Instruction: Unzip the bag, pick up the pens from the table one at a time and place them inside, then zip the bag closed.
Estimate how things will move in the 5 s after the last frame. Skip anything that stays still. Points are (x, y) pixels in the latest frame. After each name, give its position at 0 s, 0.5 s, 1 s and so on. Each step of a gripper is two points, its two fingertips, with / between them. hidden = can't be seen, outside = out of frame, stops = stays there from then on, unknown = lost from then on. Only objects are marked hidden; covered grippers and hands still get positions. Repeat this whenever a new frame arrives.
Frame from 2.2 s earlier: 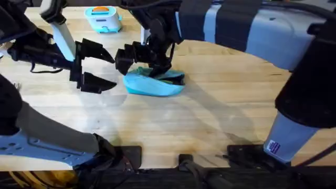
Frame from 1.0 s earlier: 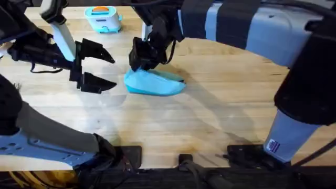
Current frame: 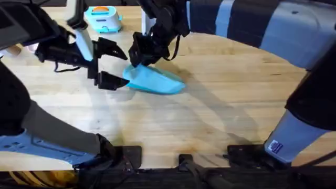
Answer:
light blue zipper pouch: (153, 79) (155, 79) (161, 78) (166, 76) (170, 74) (171, 73) (171, 73) (176, 72) (199, 65) (211, 62) (197, 68)
robot's left gripper: (128, 58)/(130, 78) (137, 67)/(137, 68) (142, 68)/(142, 68) (147, 64)/(147, 64) (149, 60)/(149, 60) (150, 59)/(150, 59) (150, 58)/(150, 59) (151, 58)/(151, 58) (139, 66)/(139, 66) (137, 70)/(137, 70) (137, 70)/(137, 70)
robot's right gripper: (137, 64)/(137, 64) (139, 63)/(139, 63) (149, 65)/(149, 65) (158, 60)/(158, 60) (163, 55)/(163, 55) (165, 53)/(166, 53) (166, 53)/(166, 53) (171, 51)/(171, 51) (210, 40)/(210, 40) (218, 39)/(218, 39) (194, 44)/(194, 44)

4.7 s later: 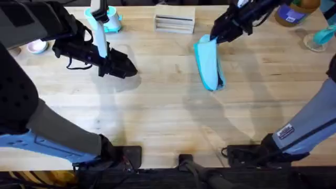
light blue zipper pouch: (209, 63) (189, 71) (167, 86) stops
robot's left gripper: (137, 70)/(137, 70) (137, 70)/(137, 70) (137, 71)/(137, 71) (131, 69)/(134, 85) (130, 78)/(132, 94) (132, 71)/(135, 88) (132, 72)/(135, 88) (132, 72)/(135, 88) (132, 72)/(135, 88) (134, 70)/(137, 86) (138, 71)/(141, 87)
robot's right gripper: (212, 40)/(213, 40) (179, 53)/(179, 53) (139, 75)/(161, 68) (152, 60)/(174, 57) (150, 61)/(174, 62) (137, 66)/(162, 71) (140, 68)/(154, 72) (146, 70)/(149, 71) (148, 70)/(148, 70) (150, 64)/(150, 64) (150, 64)/(150, 64)

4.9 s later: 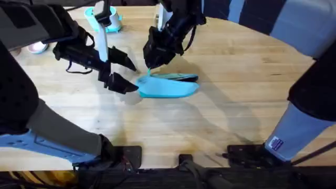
robot's left gripper: (137, 69)/(139, 85) (143, 71)/(145, 88) (149, 79)/(149, 79) (149, 79)/(149, 79) (149, 79)/(149, 79) (149, 80)/(149, 80) (149, 71)/(150, 89) (128, 63)/(131, 79) (121, 61)/(124, 78) stops
robot's right gripper: (150, 65)/(151, 65) (151, 63)/(151, 63) (153, 61)/(153, 61) (166, 64)/(166, 64) (192, 53)/(192, 53) (177, 35)/(199, 43) (169, 42)/(192, 47) (148, 58)/(173, 59) (144, 70)/(167, 72) (135, 74)/(157, 78) (138, 74)/(152, 77)

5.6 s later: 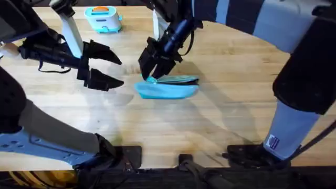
light blue zipper pouch: (166, 87) (167, 86) (167, 85) (167, 85) (167, 84) (169, 83) (170, 83) (171, 82) (170, 83) stops
robot's left gripper: (121, 62)/(124, 79) (121, 62)/(124, 79) (132, 65)/(133, 84) (145, 71)/(144, 91) (148, 78)/(148, 79) (150, 78)/(150, 78) (152, 77)/(152, 77) (151, 78)/(151, 78) stops
robot's right gripper: (146, 78)/(150, 78) (149, 76)/(149, 76) (158, 62)/(158, 62) (157, 63)/(157, 63) (170, 65)/(170, 65) (182, 62)/(182, 62) (197, 65)/(197, 65) (214, 59)/(214, 59) (211, 78)/(211, 78) (204, 57)/(226, 57) (212, 40)/(242, 42)

